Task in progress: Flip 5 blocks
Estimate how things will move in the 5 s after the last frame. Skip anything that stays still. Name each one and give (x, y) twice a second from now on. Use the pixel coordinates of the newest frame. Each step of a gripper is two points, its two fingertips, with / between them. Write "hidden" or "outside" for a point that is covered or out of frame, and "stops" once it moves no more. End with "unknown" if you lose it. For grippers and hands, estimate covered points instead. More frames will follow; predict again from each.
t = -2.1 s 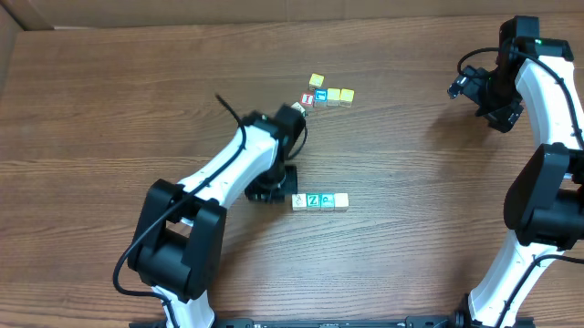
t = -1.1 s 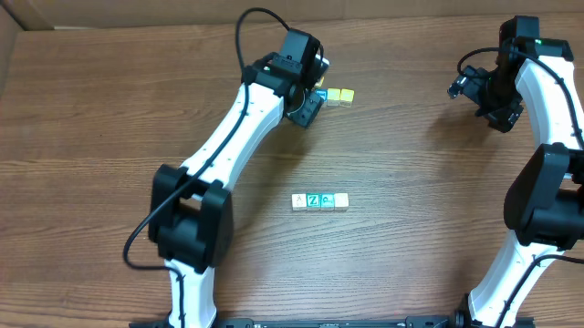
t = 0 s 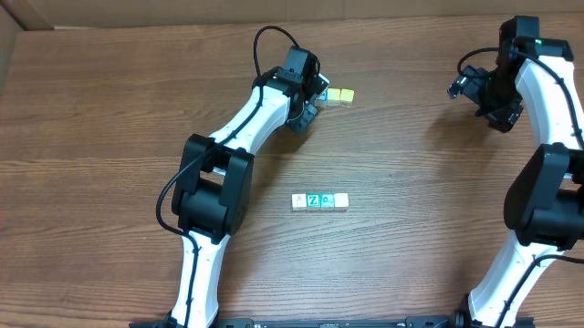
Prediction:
robot's left gripper: (293, 108)/(304, 117) (294, 110)/(302, 117) (287, 117)/(300, 124) (281, 122)/(303, 129) (290, 106)/(309, 111) (290, 105)/(310, 111) (287, 117)/(304, 123) (288, 120)/(301, 125) (291, 116)/(304, 120) (291, 122)/(299, 125) (288, 126)/(294, 127)

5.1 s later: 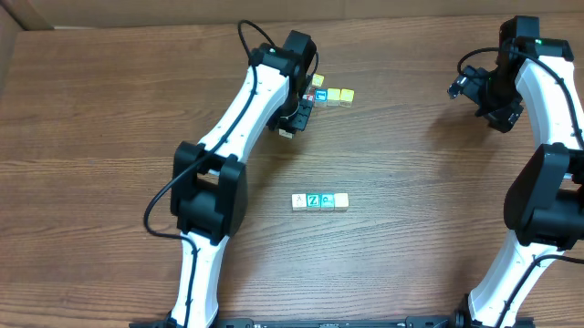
white patterned block: (287, 130) (263, 144) (267, 174) (272, 200) (279, 204) (277, 204) (277, 204) (277, 204) (278, 205) (281, 204) (284, 203)
robot's left gripper: (285, 127)/(291, 129) (257, 142)/(265, 143) (253, 179)/(261, 180) (266, 198)/(272, 198) (271, 204)/(282, 203) (265, 201)/(284, 199) (259, 185)/(259, 185) (257, 206)/(257, 206) (264, 207)/(264, 207) (267, 204)/(267, 204) (270, 200)/(270, 200)

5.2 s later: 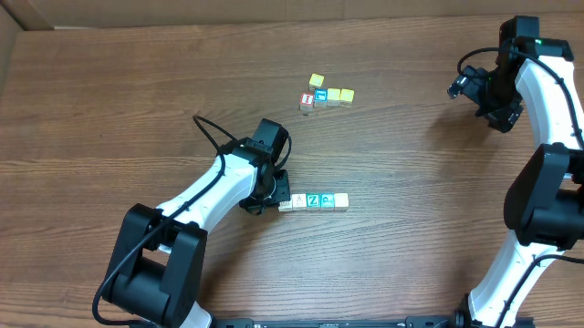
robot's left gripper: (272, 201)/(272, 201) (273, 198)/(274, 198) (262, 198)/(262, 198) (253, 179)/(253, 179) (251, 185)/(251, 185) (255, 190)/(255, 190) (256, 191)/(256, 191) (252, 193)/(252, 193) (253, 194)/(253, 194) stops
robot's right gripper: (449, 97)/(485, 121) (449, 97)/(485, 121) (449, 97)/(485, 121) (449, 85)/(483, 110) (446, 113)/(446, 113) (446, 125)/(446, 125) (382, 172)/(382, 172) (373, 185)/(373, 185) (370, 187)/(370, 187) (362, 189)/(362, 189) (363, 193)/(363, 193)

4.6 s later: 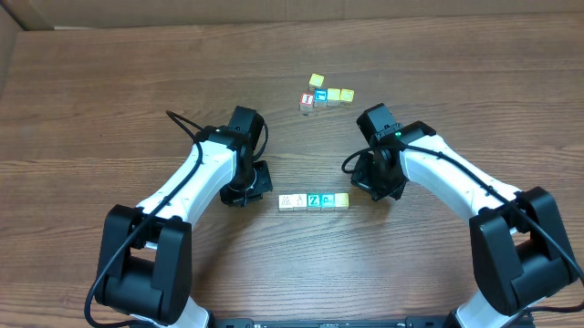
robot's left gripper: (254, 197)/(254, 197) (254, 197)/(254, 197) (259, 200)/(259, 200) (263, 199)/(263, 198) (266, 201)/(266, 201) (267, 202)/(267, 202) (271, 201)/(271, 201) stops
robot's right gripper: (363, 190)/(363, 190) (363, 196)/(363, 196) (354, 200)/(354, 200) (351, 203)/(351, 203) (350, 203)/(350, 203) (350, 203)/(350, 203) (350, 203)/(350, 203) (350, 203)/(350, 203) (350, 203)/(350, 203) (349, 203)/(349, 203) (346, 206)/(346, 206)

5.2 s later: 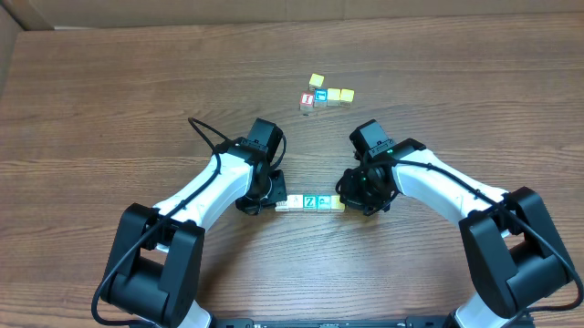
white patterned block: (282, 203) (281, 203) (281, 203) (281, 203) (280, 202) (276, 200) (276, 190) stops
white A block: (296, 203) (295, 203) (295, 203) (294, 203) (294, 202) (289, 202) (287, 196) (282, 200) (278, 203) stops
green Z block: (310, 203) (310, 203) (309, 203) (309, 203) (308, 203) (303, 207) (298, 203) (282, 214) (266, 227) stops
blue letter block: (324, 203) (323, 203) (323, 203) (322, 204) (322, 204) (316, 210) (309, 212) (282, 227) (250, 249) stops
pale yellow block: (338, 204) (337, 204) (337, 203) (336, 204) (336, 205) (329, 215) (320, 220) (297, 238) (270, 261) stops
robot's left gripper: (269, 202)/(270, 202) (268, 202)/(268, 202) (266, 204)/(267, 204) (268, 202)/(268, 202) (268, 200)/(268, 200) (265, 194)/(265, 194) (264, 182)/(265, 182) (265, 176)/(266, 176) (276, 176)/(276, 176) (249, 143)/(249, 143) (191, 146)/(191, 146)
robot's right gripper: (344, 206)/(344, 206) (344, 205)/(344, 205) (344, 206)/(345, 206) (344, 206)/(344, 206) (342, 209)/(342, 209) (334, 221)/(334, 221) (325, 227)/(325, 227) (320, 228)/(320, 228) (302, 233)/(302, 233) (303, 221)/(304, 222) (279, 204)/(298, 203)

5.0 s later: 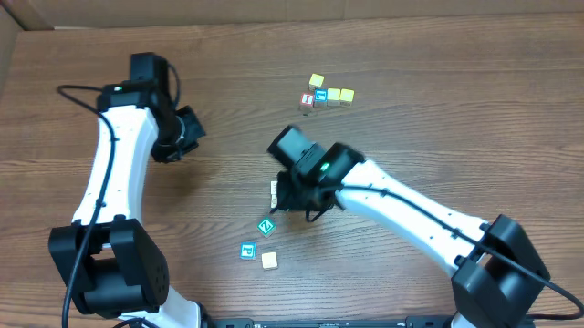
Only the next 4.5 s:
robot's left gripper: (191, 146)/(191, 146) (194, 154)/(195, 154) (197, 157)/(197, 157) (197, 156)/(197, 156) (197, 156)/(197, 156) (197, 155)/(197, 155) (195, 153)/(198, 152) stops
robot's right gripper: (279, 204)/(298, 203) (256, 227)/(256, 227) (257, 235)/(257, 235) (260, 239)/(260, 239) (266, 239)/(266, 239) (265, 239)/(265, 239) (244, 223)/(244, 223) (258, 226)/(258, 226) (263, 226)/(263, 226) (264, 226)/(264, 226)

